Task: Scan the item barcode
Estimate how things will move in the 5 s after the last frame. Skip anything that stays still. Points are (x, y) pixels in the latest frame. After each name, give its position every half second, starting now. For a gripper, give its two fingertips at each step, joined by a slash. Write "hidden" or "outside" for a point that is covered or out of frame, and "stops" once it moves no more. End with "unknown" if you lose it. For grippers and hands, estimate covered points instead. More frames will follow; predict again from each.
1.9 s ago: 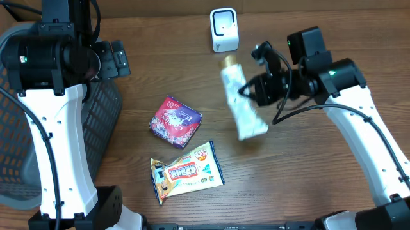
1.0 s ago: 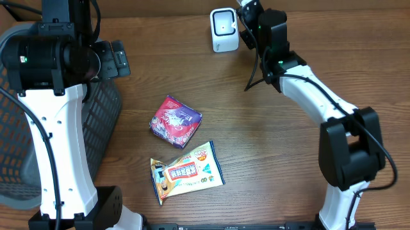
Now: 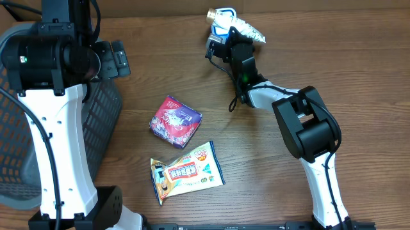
white tube with gold cap: (236, 27) (247, 21) (300, 48) (362, 89) (378, 102) (370, 100) (370, 100) (370, 100) (378, 101) (387, 102) (393, 102)
robot's right gripper: (233, 29)/(233, 29) (237, 29)/(237, 29) (293, 26)/(293, 26) (395, 103)/(395, 103) (401, 109)/outside (335, 65)/(335, 65) (281, 75)/(285, 76) (328, 89)/(328, 89) (368, 99)/(368, 99) (388, 110)/(393, 115) (279, 87)/(298, 95)

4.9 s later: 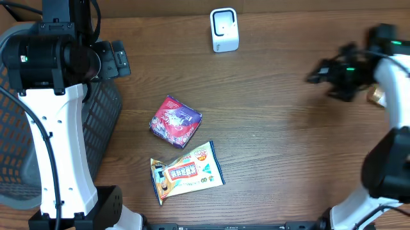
cream packet with blue edges: (187, 172) (187, 172) (187, 172) (180, 179) (177, 183) (178, 183) (179, 183) (184, 183) (191, 181) (198, 180) (198, 180)
robot's left gripper: (77, 72)/(120, 63) (77, 72)/(120, 63) (77, 72)/(120, 63) (77, 72)/(120, 63) (77, 72)/(120, 63) (75, 42)/(119, 31) (141, 68)/(145, 68) (134, 99)/(134, 99) (159, 160)/(160, 160) (174, 176)/(174, 176) (175, 177)/(175, 177)
robot's right gripper: (307, 81)/(327, 93) (241, 128)/(254, 126) (215, 158)/(225, 148) (196, 178)/(205, 163) (206, 174)/(206, 174) (208, 174)/(208, 174) (210, 175)/(210, 175) (212, 175)/(212, 175) (214, 175)/(214, 175) (225, 160)/(225, 160) (212, 160)/(227, 157)

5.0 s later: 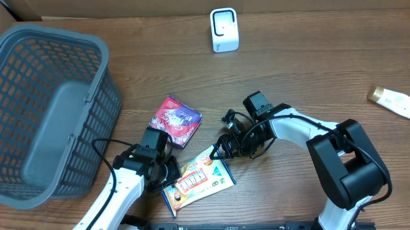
cream packet with blue edges: (198, 180) (188, 191) (189, 189) (204, 176) (215, 167) (216, 168) (216, 168) (224, 151) (237, 125) (279, 96) (258, 119)
purple and pink pack: (176, 121) (176, 121) (176, 121) (176, 121) (176, 121) (176, 121) (176, 121) (175, 115) (175, 102) (174, 97) (174, 97)
robot's left gripper: (175, 177)/(175, 177) (175, 178)/(175, 178) (174, 178)/(176, 177) (176, 164)/(198, 157) (192, 170)/(192, 170) (190, 191)/(191, 191) (191, 187)/(191, 187) (187, 188)/(194, 184) (182, 161)/(207, 152) (181, 141)/(207, 135) (161, 130)/(187, 122)
robot's right gripper: (212, 160)/(227, 157) (202, 187)/(210, 185) (204, 184)/(204, 184) (228, 148)/(228, 148) (229, 148)/(229, 148) (224, 149)/(235, 151) (215, 159)/(224, 161) (222, 159)/(222, 159) (267, 93)/(268, 93) (288, 87)/(288, 87) (253, 125)/(253, 125)

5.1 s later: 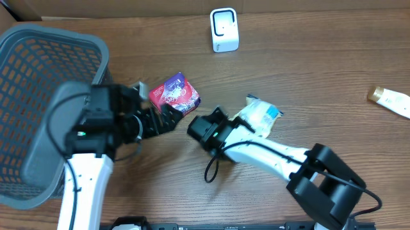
cream packet with blue edges: (252, 125) (246, 133) stops
robot's left gripper: (152, 121)/(178, 113) (141, 105)/(170, 99) (138, 105)/(168, 98) (138, 109)/(168, 102) (138, 116)/(168, 109) (137, 117)/(168, 109) (137, 116)/(167, 109) (155, 115)/(180, 111) (205, 120)/(206, 120) (227, 129)/(227, 129) (229, 139)/(229, 139)
robot's right gripper: (245, 131)/(245, 131) (219, 162)/(241, 144) (224, 108)/(224, 108) (241, 122)/(241, 122) (238, 127)/(238, 127) (239, 120)/(254, 127) (258, 123)/(278, 137) (262, 129)/(271, 149) (259, 134)/(264, 147) (255, 127)/(264, 145) (255, 126)/(264, 145)

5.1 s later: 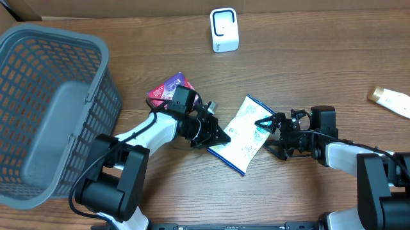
cream packet with blue edges: (243, 135) (243, 135) (242, 132) (241, 129) (247, 131) (257, 135) (257, 115) (257, 95) (258, 89) (274, 65) (283, 26)
robot's left gripper: (229, 141)/(229, 140) (229, 143)/(229, 143) (232, 146)/(232, 146) (233, 146)/(233, 146) (234, 148)/(234, 148) (235, 139)/(235, 139) (215, 132)/(215, 132) (200, 131)/(202, 131) (194, 131)/(203, 130) (183, 132)/(211, 127) (140, 95)/(179, 91)
robot's right gripper: (255, 126)/(264, 145) (256, 128)/(265, 148) (254, 122)/(266, 137) (249, 123)/(253, 125) (253, 131)/(253, 131) (265, 127)/(265, 127) (264, 99)/(264, 99) (269, 78)/(269, 78) (270, 76)/(270, 76) (282, 59)/(282, 59) (297, 20)/(297, 20)

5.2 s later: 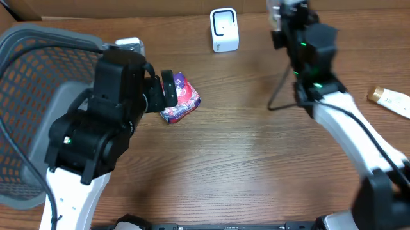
cream packet with blue edges: (286, 10) (255, 8) (230, 7) (221, 11) (225, 17) (250, 15) (275, 13) (354, 69) (401, 132) (409, 144) (409, 144)
robot's left gripper: (124, 81)/(167, 76) (112, 88)/(156, 82) (111, 92)/(155, 86) stops
robot's right gripper: (282, 2)/(282, 2) outside outside (213, 13)/(213, 13) (198, 31)/(199, 31) (200, 32)/(200, 32) (260, 4)/(260, 4) outside (368, 60)/(394, 74) (202, 89)/(218, 90) (190, 94)/(210, 97)

